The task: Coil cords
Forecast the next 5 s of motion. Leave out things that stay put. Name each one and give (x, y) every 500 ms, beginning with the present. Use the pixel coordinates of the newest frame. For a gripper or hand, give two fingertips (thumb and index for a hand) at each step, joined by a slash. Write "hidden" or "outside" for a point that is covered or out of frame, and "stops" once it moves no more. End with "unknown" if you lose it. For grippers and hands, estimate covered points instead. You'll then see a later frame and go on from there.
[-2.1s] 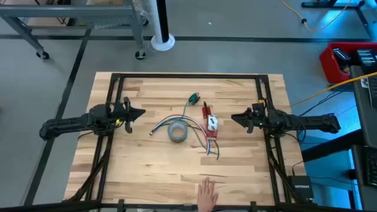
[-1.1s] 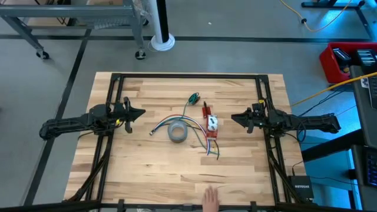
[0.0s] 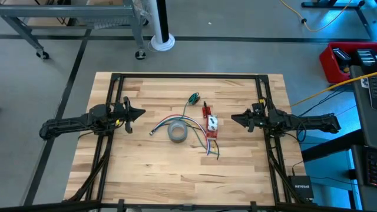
black spool of green wire: (194, 99) (194, 99) (194, 99) (194, 99) (194, 99) (194, 99) (194, 99) (194, 99) (194, 99) (193, 98) (189, 93)
robot's right gripper: (231, 118)/(231, 117) (232, 108)/(232, 108) (219, 98)/(221, 96) (202, 96)/(204, 93) (195, 94)/(196, 91) (194, 93)/(195, 89) (193, 94)/(194, 90) (195, 96)/(195, 93) (193, 98)/(193, 94) (193, 97)/(193, 95) (191, 91)/(191, 91)

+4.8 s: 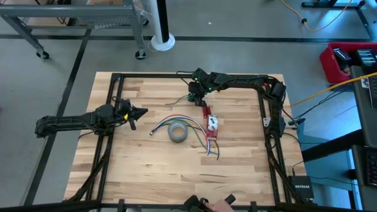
black spool of green wire: (193, 97) (183, 87) (177, 87) (175, 89) (174, 92) (175, 95) (176, 98) (178, 102) (178, 105) stops
human hand: (204, 204)/(207, 202) (198, 203)/(200, 200) (193, 207)/(196, 205) outside outside outside outside outside outside outside outside
robot's left gripper: (148, 110)/(148, 110) (148, 110)/(148, 110) (148, 110)/(148, 110) (150, 114)/(150, 114) (155, 116)/(155, 116) (160, 110)/(160, 110) (167, 112)/(167, 112) (168, 110)/(170, 113) (163, 106)/(165, 108) (163, 107)/(165, 110) (165, 109)/(165, 110)
robot's right gripper: (193, 94)/(193, 94) (184, 84)/(184, 83) (176, 81)/(176, 81) (175, 88)/(175, 88) (176, 89)/(176, 89) (177, 90)/(177, 90) (177, 96)/(177, 96) (180, 98)/(180, 98) (180, 100)/(180, 100) (178, 105)/(178, 105) (177, 103)/(177, 103)

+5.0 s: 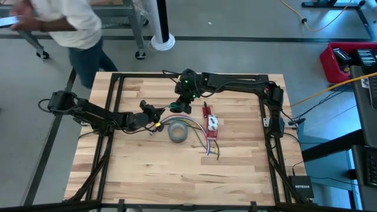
black spool of green wire: (176, 108) (176, 105) (177, 102) (178, 99) (173, 96) (171, 95) (176, 102) (173, 91) (173, 88) (173, 88) (177, 97)
robot's left gripper: (165, 109)/(165, 110) (163, 104)/(163, 104) (171, 106)/(171, 106) (170, 112)/(170, 112) (173, 111)/(173, 111) (166, 114)/(166, 114) (147, 104)/(147, 104) (152, 100)/(152, 100) (162, 119)/(162, 119) (155, 126)/(155, 126) (136, 115)/(136, 115)
robot's right gripper: (177, 103)/(177, 103) (178, 103)/(178, 103) (177, 97)/(177, 97) (179, 94)/(179, 94) (177, 92)/(177, 92) (175, 91)/(175, 91) (177, 97)/(177, 97) (174, 87)/(174, 87) (179, 77)/(179, 77) (176, 82)/(176, 82) (178, 91)/(178, 91)

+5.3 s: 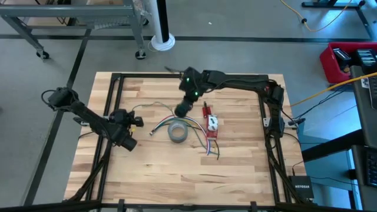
black spool of green wire: (181, 110) (187, 111) (185, 102) (181, 93) (176, 83) (175, 85) (173, 88) (175, 89) (179, 89) (181, 89) (182, 90)
robot's left gripper: (134, 112)/(134, 112) (138, 101)/(138, 101) (140, 88)/(140, 88) (152, 96)/(152, 96) (172, 120)/(172, 120) (171, 137)/(171, 137) (146, 135)/(146, 135) (138, 132)/(138, 132) (137, 129)/(137, 129) (141, 131)/(142, 131) (147, 124)/(150, 126)
robot's right gripper: (183, 107)/(183, 107) (187, 106)/(187, 106) (190, 98)/(190, 98) (182, 86)/(182, 86) (180, 75)/(180, 75) (174, 67)/(174, 67) (175, 79)/(175, 79) (179, 91)/(179, 91) (180, 92)/(180, 92) (184, 83)/(184, 83) (184, 85)/(184, 85)

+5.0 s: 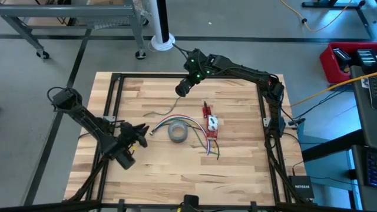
black spool of green wire: (182, 90) (174, 91) (168, 88) (167, 89) (166, 89) (166, 90) (164, 90) (163, 91) (165, 92) (172, 99) (183, 97)
robot's left gripper: (147, 124)/(150, 126) (162, 108)/(166, 111) (165, 99)/(170, 101) (167, 90)/(171, 93) (165, 89)/(169, 92) (166, 91)/(170, 93) (169, 92)/(169, 92) (171, 100)/(171, 100) (170, 106)/(170, 106) (157, 102)/(157, 102) (136, 102)/(136, 102)
robot's right gripper: (184, 85)/(184, 85) (175, 86)/(175, 86) (172, 84)/(172, 84) (170, 85)/(170, 85) (169, 85)/(169, 85) (168, 87)/(168, 87) (167, 87)/(167, 87) (167, 85)/(167, 85) (168, 86)/(168, 86) (174, 94)/(174, 94) (184, 90)/(185, 90)

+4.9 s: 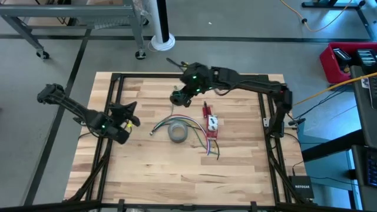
black spool of green wire: (177, 98) (203, 95) (209, 110) (199, 116) (196, 120) stops
robot's left gripper: (137, 102)/(137, 102) (136, 103)/(136, 103) (140, 106)/(140, 106) (153, 110)/(154, 111) (168, 105)/(171, 109) (182, 107)/(184, 111) (183, 107)/(184, 112) (183, 113)/(184, 118) (184, 111)/(185, 115) (189, 110)/(190, 114) (189, 111)/(189, 112)
robot's right gripper: (180, 92)/(180, 92) (210, 89)/(210, 89) (212, 107)/(212, 107) (202, 109)/(202, 109) (199, 115)/(199, 115) stops

